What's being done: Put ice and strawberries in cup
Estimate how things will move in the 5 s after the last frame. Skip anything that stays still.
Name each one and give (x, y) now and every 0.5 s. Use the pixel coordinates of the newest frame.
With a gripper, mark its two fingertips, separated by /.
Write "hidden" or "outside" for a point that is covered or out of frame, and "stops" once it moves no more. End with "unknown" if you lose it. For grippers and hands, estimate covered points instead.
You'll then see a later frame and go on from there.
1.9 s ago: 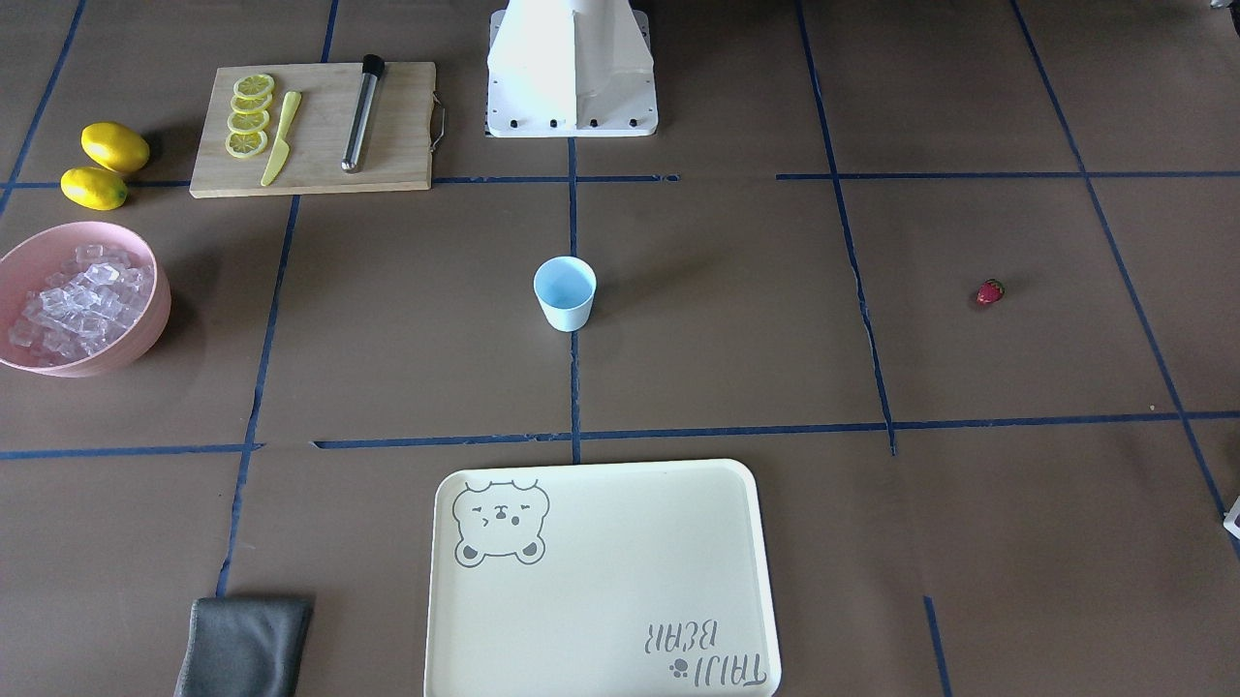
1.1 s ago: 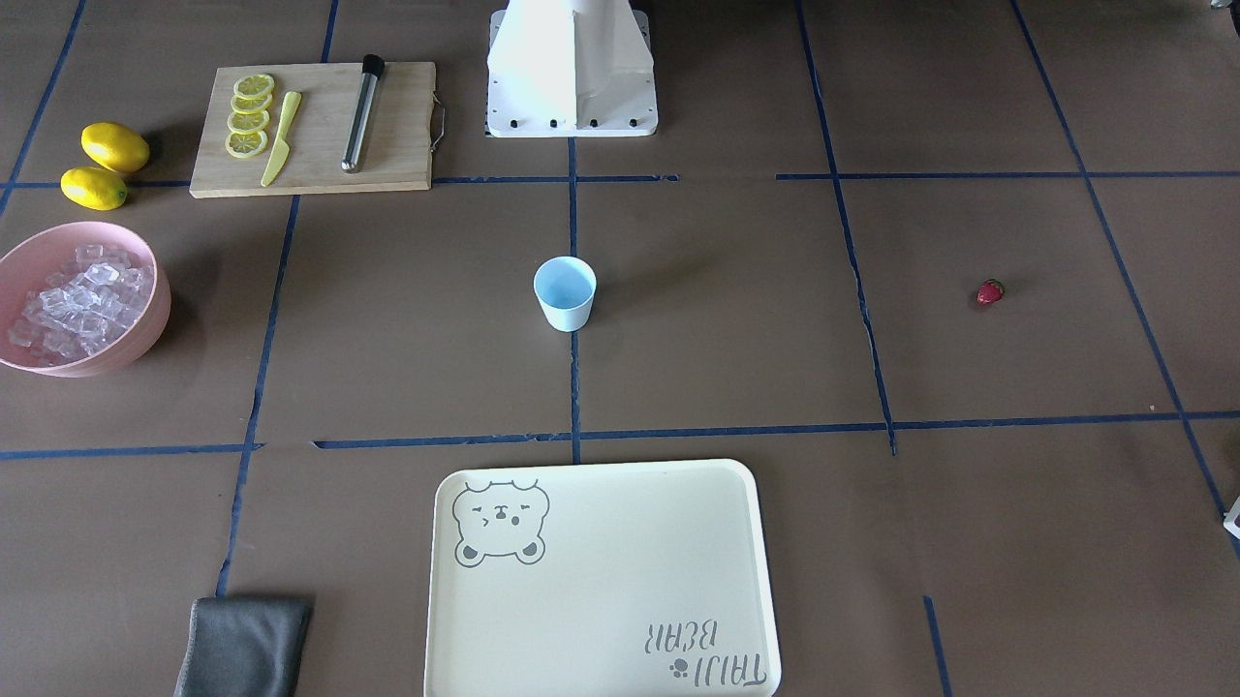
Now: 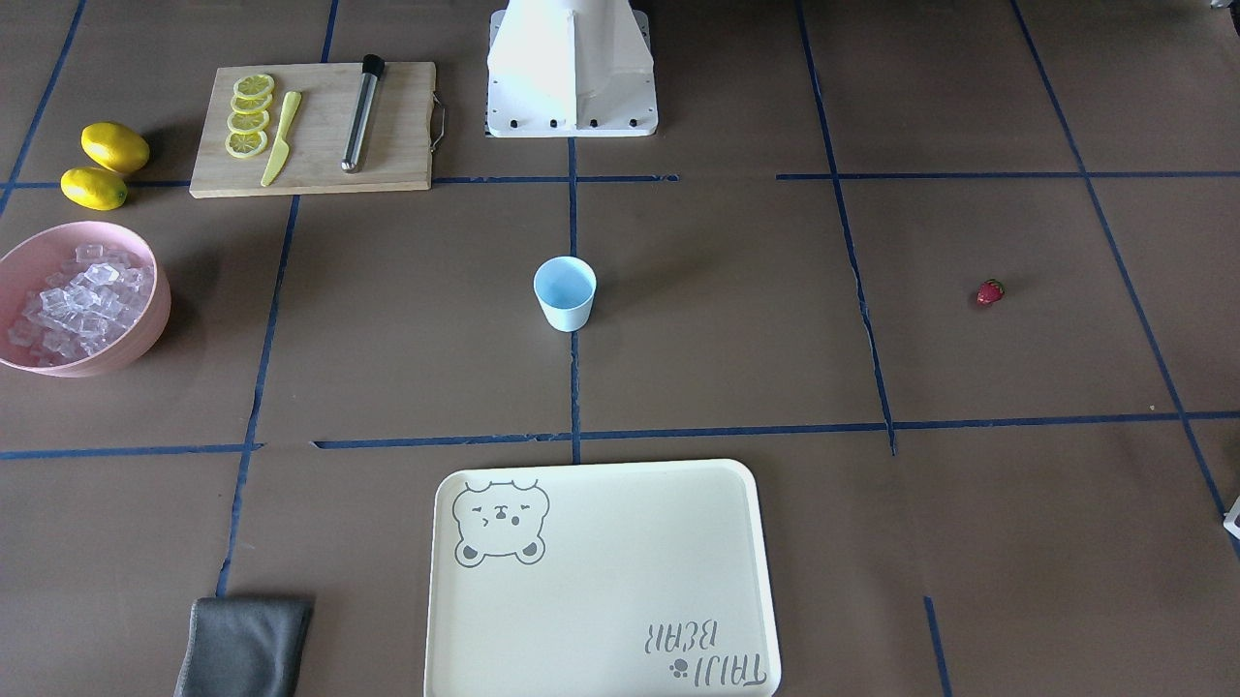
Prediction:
clear ice cube: (87, 310) (87, 310) (87, 310) (87, 310) (87, 310) (87, 309) (82, 304) (188, 286) (299, 266) (411, 247) (550, 248)
robot's right gripper: outside (38, 301)/outside (100, 300)/(22, 331) (110, 295)/(32, 324) (115, 291)/(44, 318) (105, 301)/(73, 313) (97, 300)/(77, 308) (58, 313)/(35, 322) (140, 304)/(116, 312) (415, 257)/(392, 262) (573, 252)/(552, 255)

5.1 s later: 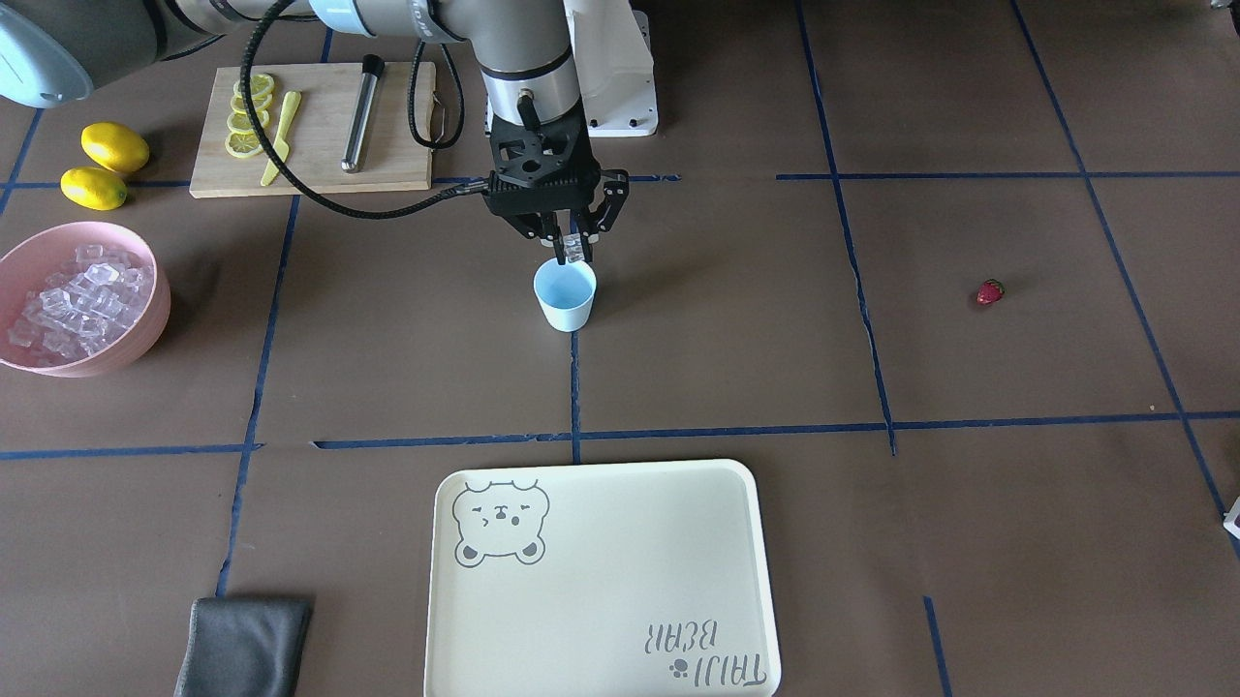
robot's right gripper: (586, 257)/(565, 259) (575, 274)/(556, 275) (572, 267)/(553, 268) (586, 263)/(539, 265) (582, 266)/(507, 269) (419, 248)/(333, 259) (258, 245)/(166, 264) (134, 244)/(43, 270) (88, 268)/(5, 296) (78, 280)/outside (79, 285)/(1, 310)

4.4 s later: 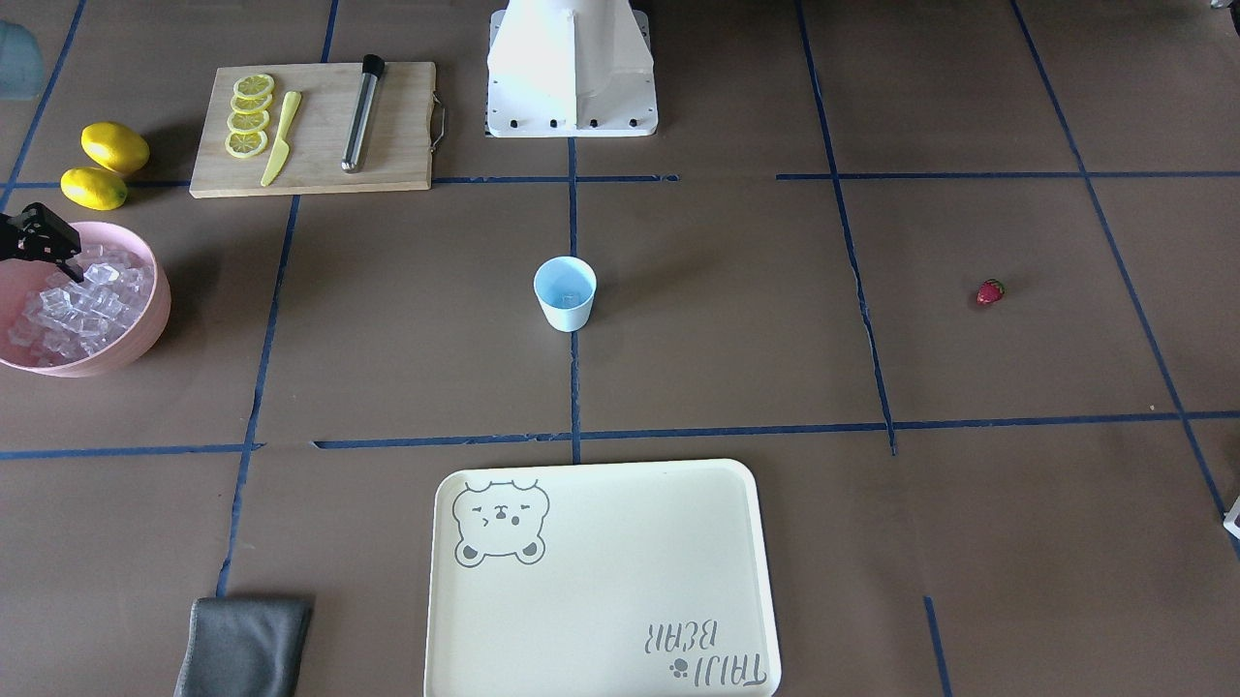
clear ice cube: (56, 302) (56, 302) (56, 302) (56, 302) (56, 303) (54, 304) (12, 297) (129, 288) (253, 279) (369, 274) (476, 271)
robot's right gripper: (78, 278)/outside (78, 285)/outside (82, 287)/(6, 311) (87, 289)/(13, 313) (74, 298)/(39, 310) (69, 300)/(48, 307) (28, 296)/(6, 303) (20, 288)/outside (180, 291)/(157, 297) (423, 256)/(402, 259) (529, 260)/(509, 261)

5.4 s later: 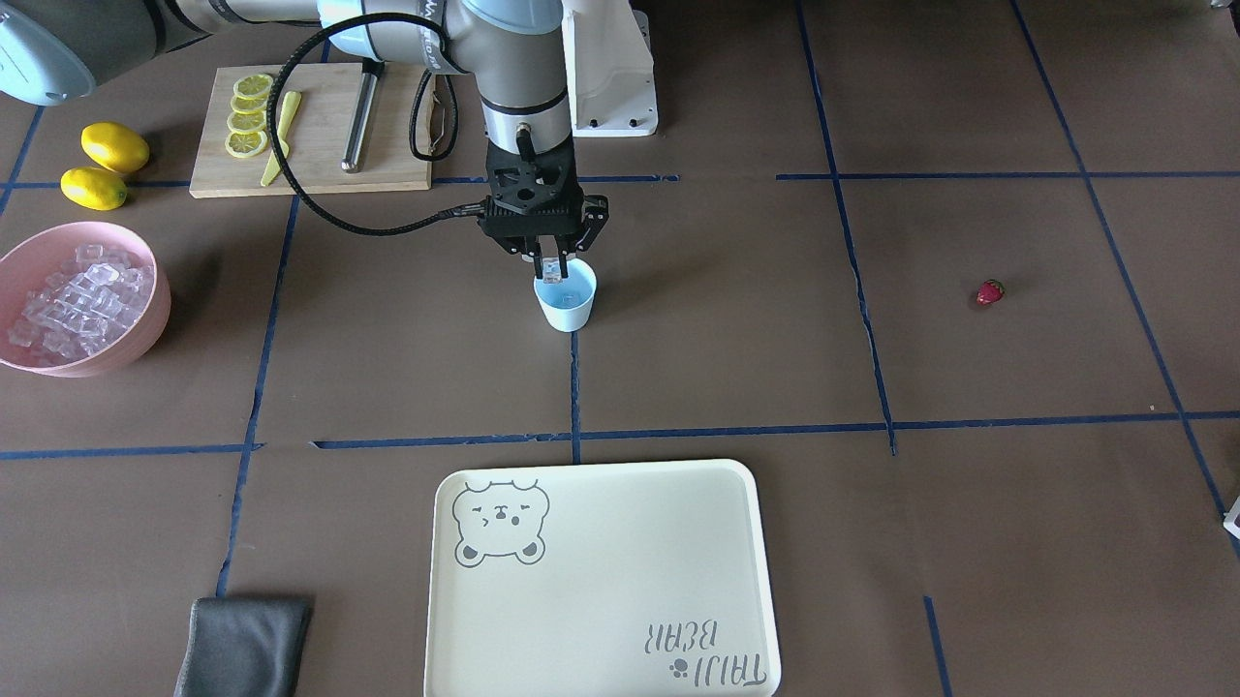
robot's right gripper: (562, 273)/(543, 274) (571, 278)/(552, 278) (593, 272)/(536, 275) (577, 282)/(498, 287) (413, 275)/(324, 290) (219, 252)/(124, 276) (119, 249)/(30, 277) (96, 275)/(12, 298) (95, 286)/(17, 291) (107, 280)/(42, 269) (111, 272)/(57, 256)

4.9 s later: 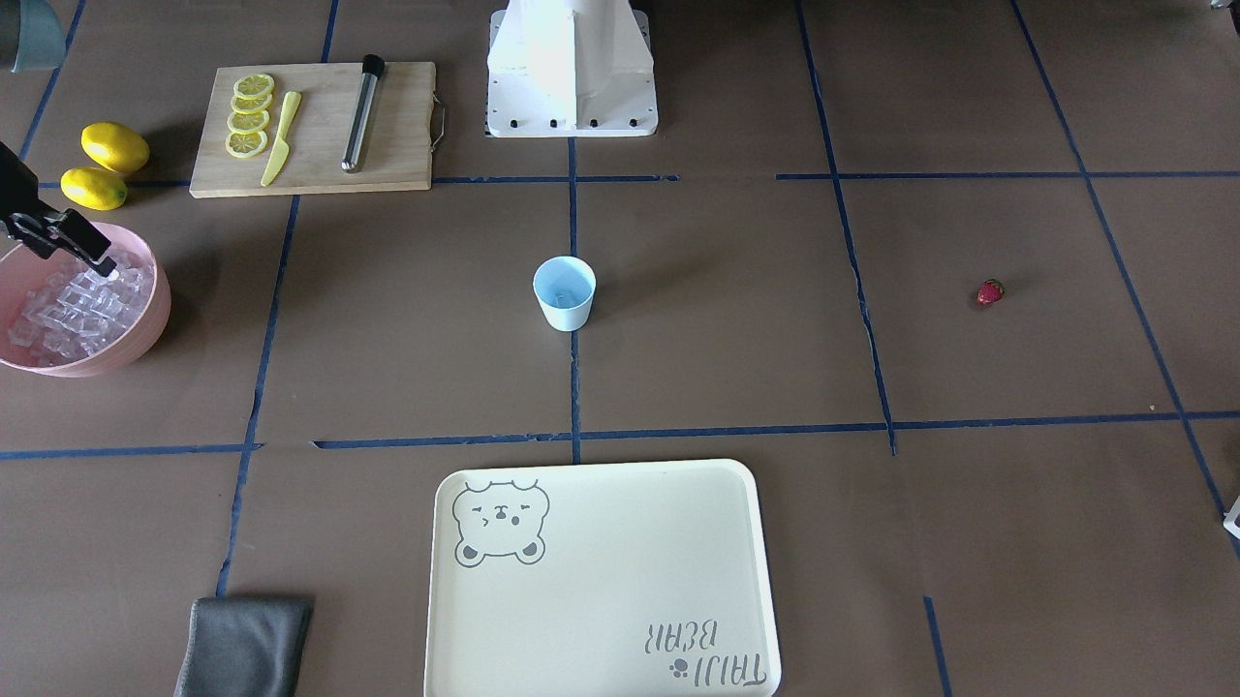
clear ice cube: (103, 275) (103, 277) (104, 280) (93, 278) (71, 274) (57, 269) (174, 273) (292, 276) (408, 277) (518, 271) (558, 276)
robot's right gripper: (108, 271)/(53, 255) (128, 279)/(76, 263) (127, 282)/(84, 270) (119, 278)/(101, 274) (119, 267)/(102, 264) (64, 270)/(43, 270) (69, 274)/(46, 279) (197, 289)/(173, 294) (448, 271)/(426, 274) (563, 269)/(543, 270) (569, 270)/(550, 270)

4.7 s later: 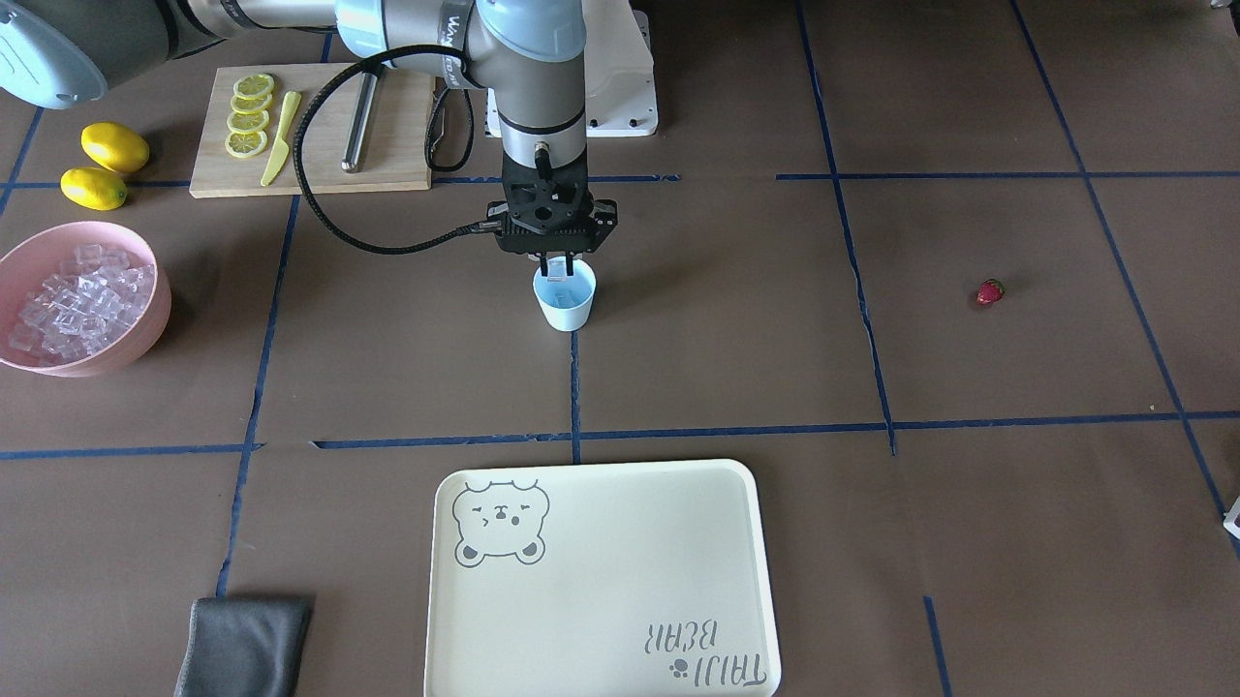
clear ice cube: (556, 269) (560, 280) (563, 290) stops
robot's left gripper: outside outside outside outside outside outside outside outside/(1218, 260) (1206, 266)/(1131, 253) (1132, 262)/(1059, 255) (1066, 264)/(998, 259)
robot's right gripper: (568, 270)/(548, 270) (570, 270)/(551, 270) (590, 265)/(536, 266) (583, 282)/(505, 284) (451, 329)/(361, 342) (144, 343)/(41, 376) outside outside outside stops

